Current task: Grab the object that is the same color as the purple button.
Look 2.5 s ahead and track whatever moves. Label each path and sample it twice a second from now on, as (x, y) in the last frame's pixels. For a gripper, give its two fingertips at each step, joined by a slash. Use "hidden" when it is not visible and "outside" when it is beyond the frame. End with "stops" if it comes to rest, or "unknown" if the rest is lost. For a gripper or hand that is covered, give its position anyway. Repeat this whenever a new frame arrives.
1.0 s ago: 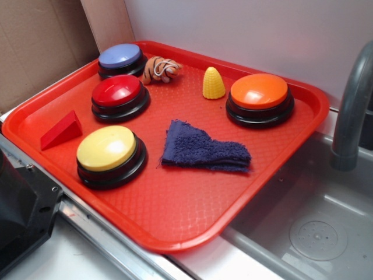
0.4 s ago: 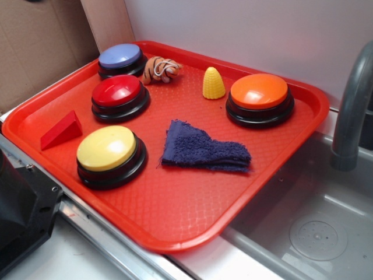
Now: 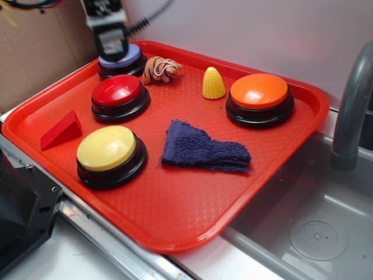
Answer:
dark purple folded cloth: (203, 150) (203, 150) (203, 150) (212, 148) (214, 143) (165, 95)
robot's right gripper: (115, 30)/(120, 58) (182, 98)/(158, 134) (203, 138)/(177, 171) (222, 154)/(201, 186) (210, 156)/(201, 179) (152, 86)/(156, 107)

